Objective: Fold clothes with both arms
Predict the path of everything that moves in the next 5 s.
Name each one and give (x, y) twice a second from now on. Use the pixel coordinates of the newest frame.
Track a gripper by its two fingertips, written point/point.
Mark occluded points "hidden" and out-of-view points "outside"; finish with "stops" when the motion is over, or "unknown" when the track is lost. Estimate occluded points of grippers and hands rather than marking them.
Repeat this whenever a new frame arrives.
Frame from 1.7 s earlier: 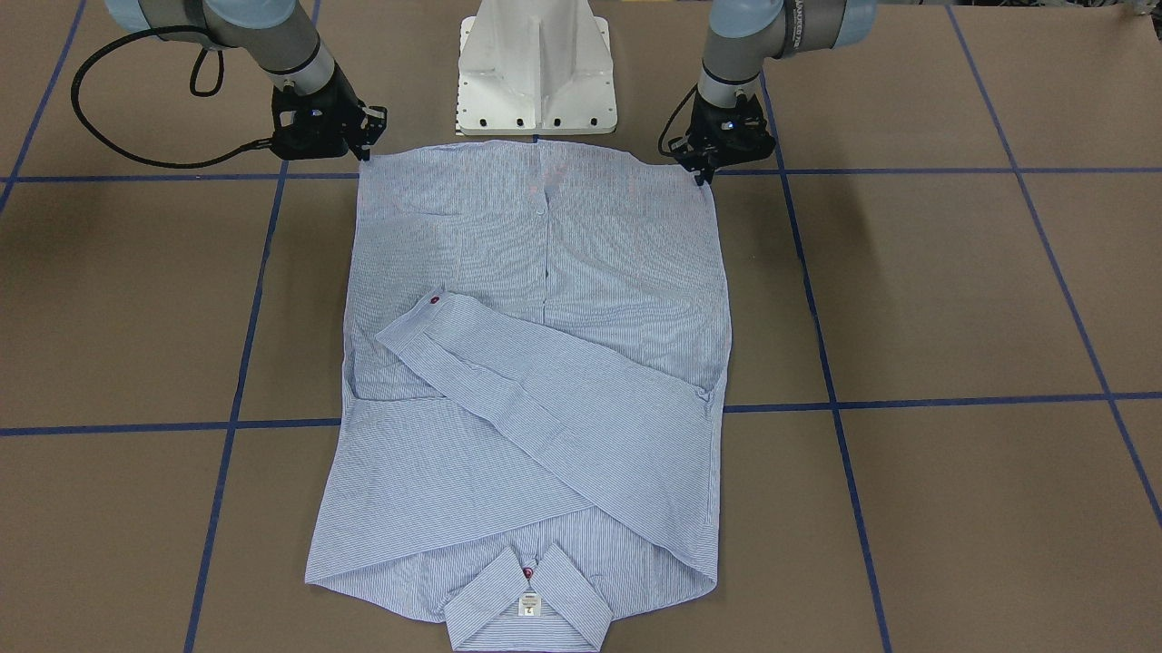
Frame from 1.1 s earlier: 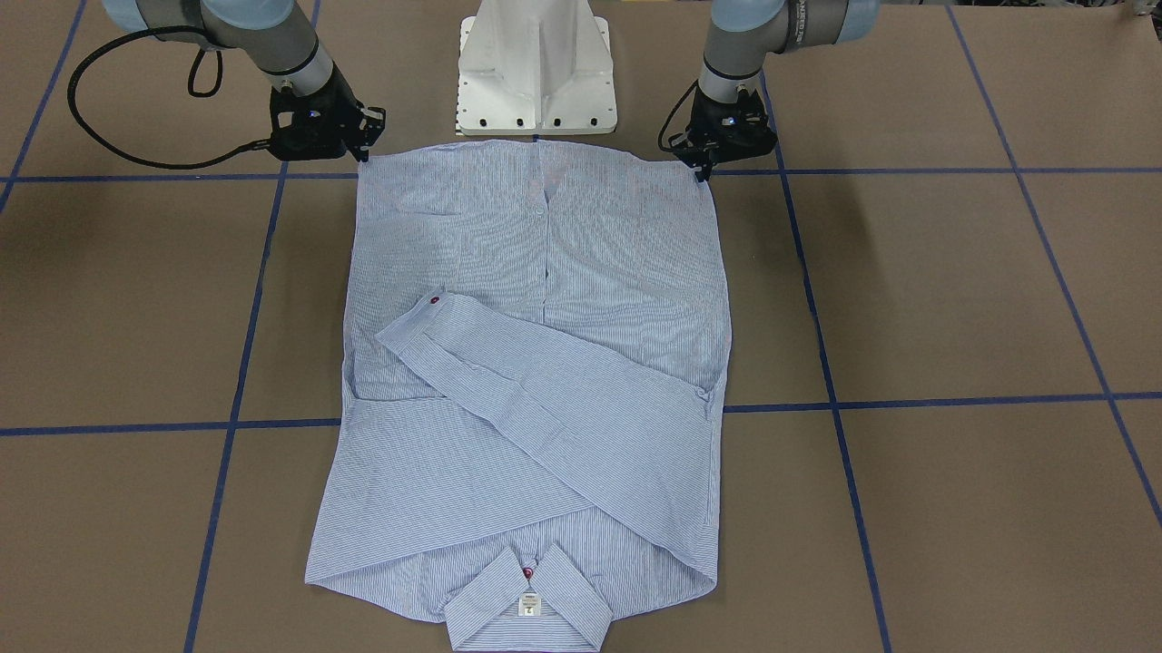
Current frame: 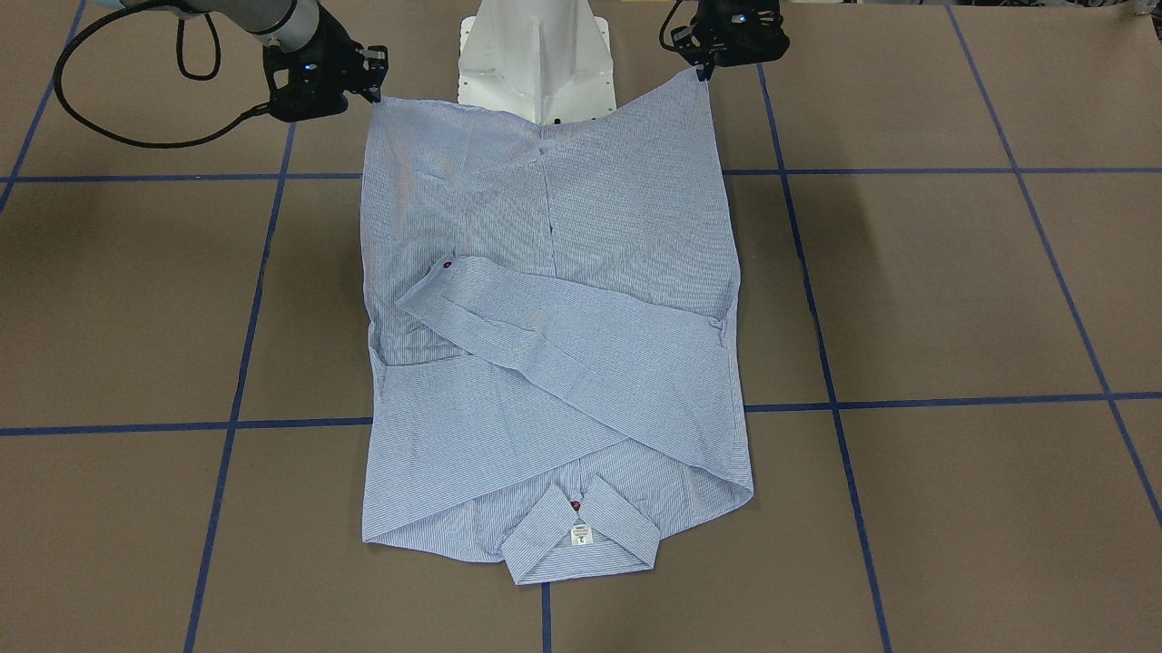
light blue striped shirt: (554, 337) (554, 348) (555, 358) (555, 368) (554, 376) (555, 387) (556, 398) (556, 408) (556, 418) stops
robot's left gripper: (704, 82)/(703, 82) (704, 87)/(703, 87) (717, 142)/(716, 142) (760, 187)/(759, 187) (758, 219)/(757, 219) (780, 263)/(779, 263) (799, 321)/(798, 322) (788, 363)/(788, 363) (781, 386)/(780, 386) (802, 413)/(801, 413) (808, 424)/(807, 424)
robot's right gripper: (377, 98)/(376, 99) (367, 119)/(366, 119) (365, 167)/(364, 167) (352, 205)/(351, 205) (336, 249)/(335, 249) (323, 288)/(322, 288) (313, 327)/(312, 327) (326, 392)/(324, 392) (343, 428)/(341, 427) (328, 444)/(326, 444) (318, 463)/(317, 463)

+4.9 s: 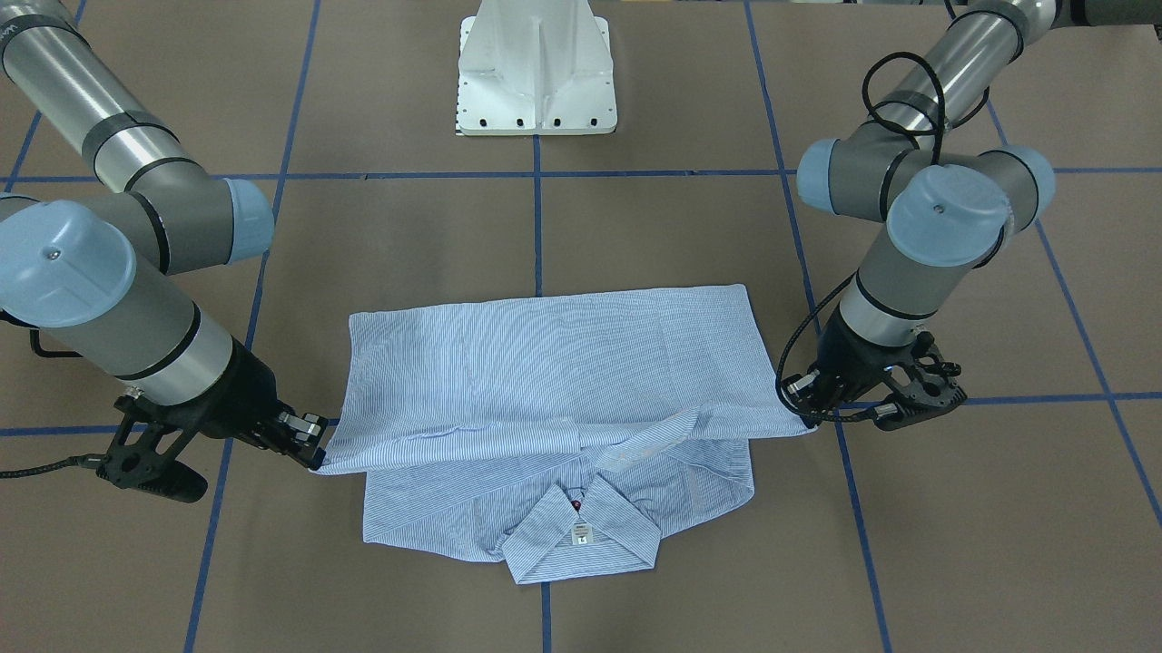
light blue striped shirt: (556, 424) (556, 424) (555, 424) (554, 424) (553, 424) (552, 424) (552, 424) (552, 424) (552, 424) (530, 407) (489, 375)
robot's left gripper: (808, 424)/(807, 424) (804, 426)/(803, 426) (799, 427)/(798, 427) (815, 422)/(782, 431) (860, 421)/(795, 439) (874, 415)/(809, 434) (873, 409)/(807, 427) (871, 402)/(805, 420) (873, 397)/(807, 415) (874, 390)/(808, 408) (869, 382)/(802, 400)
robot's right gripper: (318, 461)/(317, 461) (325, 469)/(323, 469) (333, 470)/(331, 469) (337, 475)/(317, 470) (358, 471)/(292, 458) (388, 385)/(324, 380) (385, 323)/(326, 319) (394, 312)/(338, 309) (386, 315)/(353, 313) (369, 311)/(368, 311) (330, 251)/(329, 251)

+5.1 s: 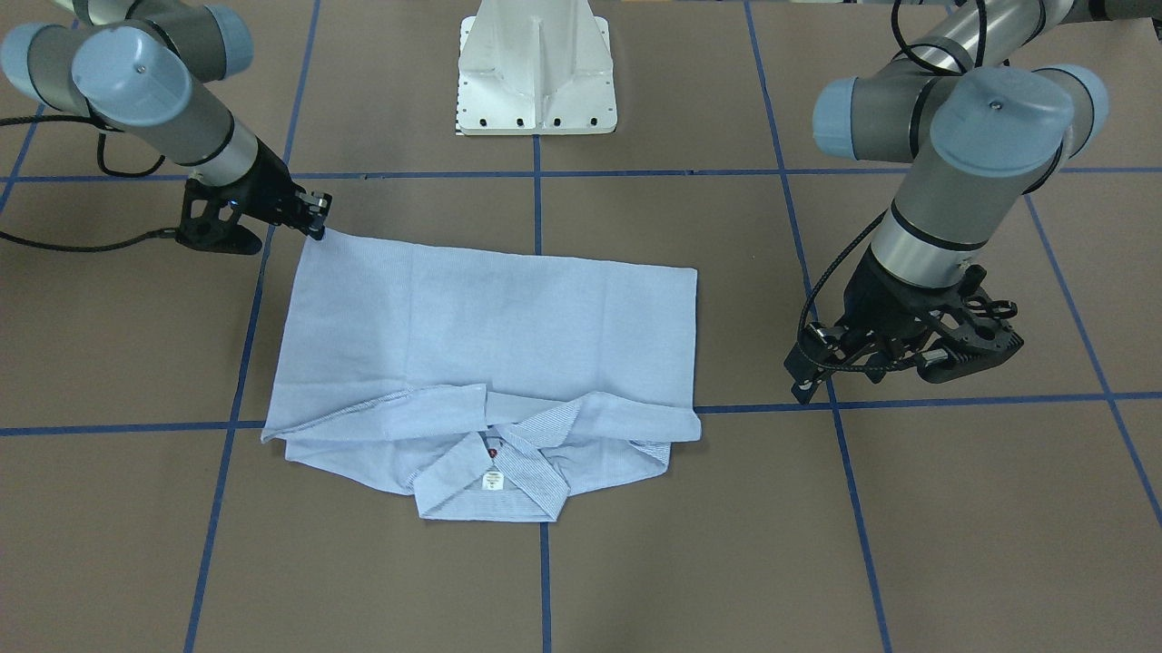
light blue striped shirt: (483, 370) (423, 288) (400, 250) (404, 243) stops
robot's left gripper: (868, 381)/(801, 399) (861, 375)/(793, 391) (833, 361)/(765, 375) (765, 320)/(699, 327) (653, 237)/(595, 242) (610, 213)/(559, 220) (620, 227)/(572, 238) (623, 232)/(577, 244) (620, 235)/(579, 245) (605, 240)/(590, 244) (597, 232)/(595, 233)
robot's right gripper: (321, 234)/(320, 234) (292, 117)/(291, 117) (319, 54)/(318, 54) (342, 95)/(301, 83) (327, 171)/(272, 164) (334, 204)/(274, 205) (337, 214)/(274, 221) stops

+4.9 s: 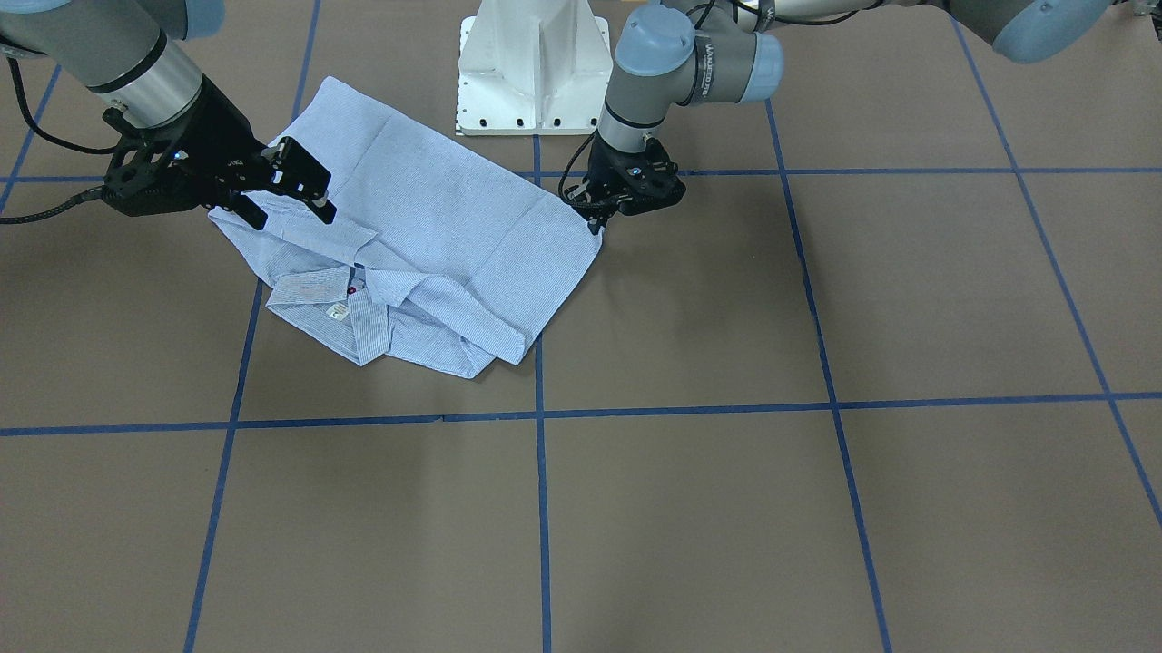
light blue striped shirt: (407, 236) (436, 264) (465, 292) (482, 323) (491, 347) (493, 354) (495, 362) (496, 369) (498, 375) stops
robot's left gripper: (596, 233)/(594, 233) (612, 262)/(610, 262) (643, 351)/(642, 352) (633, 434)/(632, 435) (623, 485)/(622, 485) (622, 500)/(620, 500) (613, 504)/(611, 504) (604, 518)/(602, 518) (628, 534)/(603, 536) (693, 472)/(627, 470) (749, 349)/(680, 352)
robot's right gripper: (331, 218)/(268, 225) (330, 222)/(266, 227) (329, 230)/(265, 235) (328, 235)/(265, 238) (329, 236)/(266, 239) (330, 239)/(266, 243) (330, 240)/(266, 244) (335, 241)/(270, 246) (348, 247)/(283, 253) (409, 262)/(341, 273) (448, 291)/(380, 306)

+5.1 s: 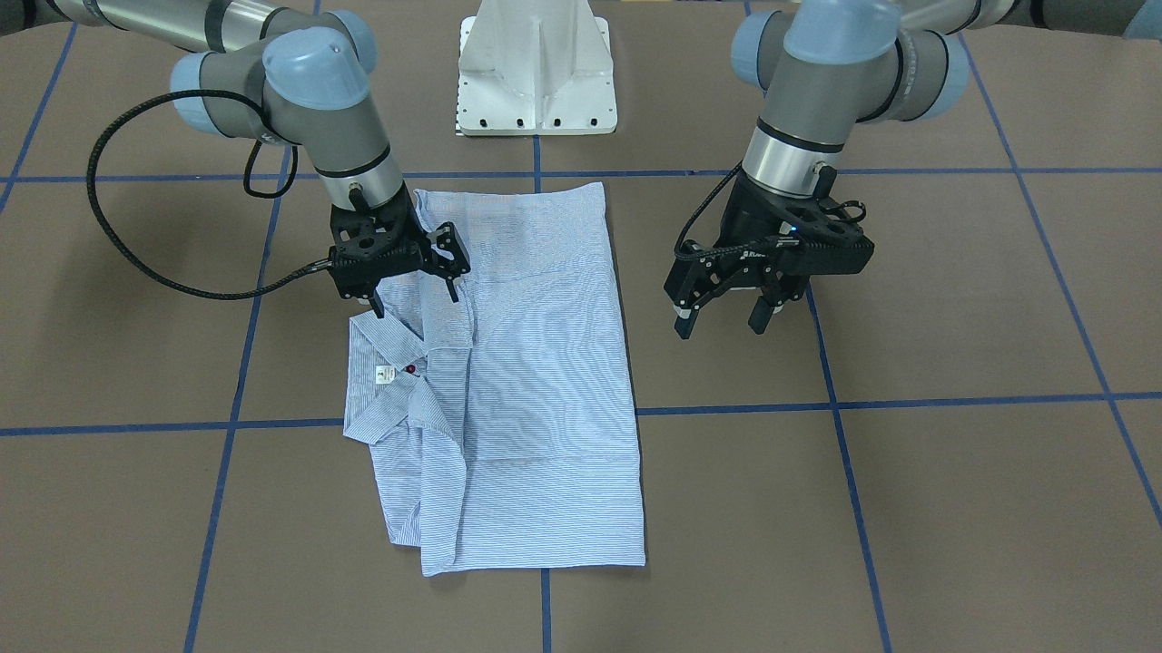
robot's left gripper: (751, 337)/(682, 340) (760, 320)/(692, 324) (757, 318)/(690, 322) (755, 317)/(687, 321) (750, 316)/(682, 319) (747, 314)/(680, 318) (741, 312)/(673, 315) (729, 305)/(661, 307) (727, 300)/(659, 301) (731, 293)/(662, 295) (730, 290)/(661, 291)
robot's right gripper: (452, 297)/(385, 312) (484, 322)/(420, 337) (477, 324)/(415, 340) (475, 321)/(414, 337) (462, 328)/(400, 345) (441, 341)/(378, 358) (401, 349)/(335, 368) (350, 323)/(282, 341) (355, 315)/(288, 334) (395, 348)/(328, 369) (380, 378)/(314, 400)

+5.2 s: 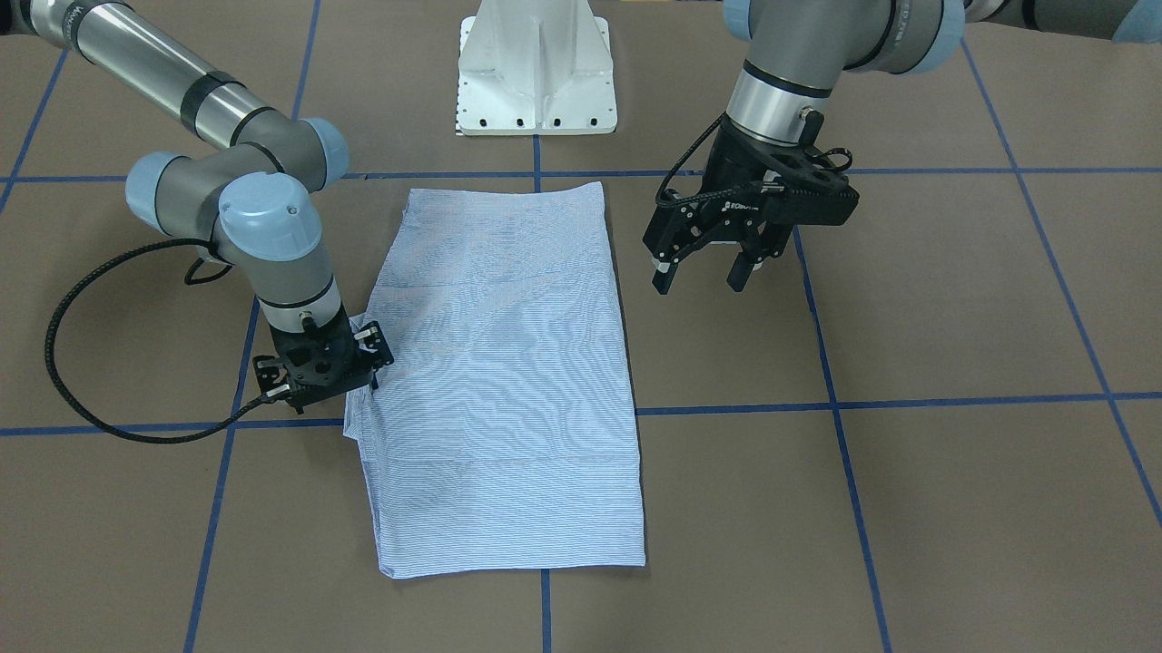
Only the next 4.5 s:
robot's left gripper: (730, 290)/(660, 290) (726, 287)/(656, 287) (682, 235)/(620, 235) (631, 195)/(582, 194) (618, 198)/(571, 200) (609, 199)/(566, 203) (596, 199)/(566, 201) (587, 198)/(571, 199) stops
robot's right gripper: (363, 390)/(295, 413) (350, 393)/(280, 418) (370, 334)/(301, 354) (366, 280)/(299, 297) (375, 266)/(309, 281) (377, 265)/(312, 280) (376, 266)/(311, 280) (376, 265)/(311, 280) (401, 246)/(339, 253) (435, 224)/(378, 216)

